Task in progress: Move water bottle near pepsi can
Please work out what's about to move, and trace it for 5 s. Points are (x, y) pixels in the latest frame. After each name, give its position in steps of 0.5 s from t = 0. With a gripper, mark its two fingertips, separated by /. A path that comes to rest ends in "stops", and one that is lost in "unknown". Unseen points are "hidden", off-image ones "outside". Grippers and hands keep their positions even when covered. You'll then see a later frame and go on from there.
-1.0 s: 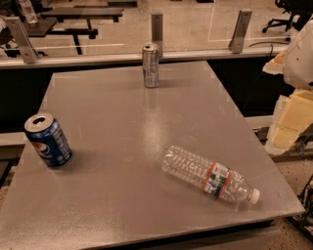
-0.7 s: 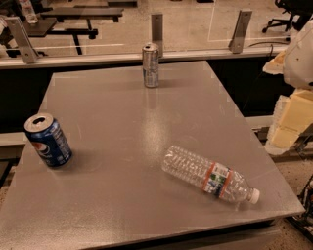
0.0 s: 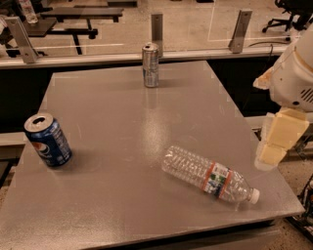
clear plastic water bottle: (209, 176) (209, 176) (209, 176) (209, 176) (208, 174) (199, 167) (176, 150) (153, 134) (125, 137) (114, 147) (108, 151)
robot gripper: (263, 166)/(255, 84) (253, 185)/(244, 101) (244, 202)/(233, 117) (235, 216)/(224, 132) (228, 207)/(224, 153) (216, 189)/(218, 164) (193, 169)/(195, 144) (171, 149)/(172, 125) (142, 148)/(142, 126) (133, 156)/(132, 135) (127, 160)/(125, 139)

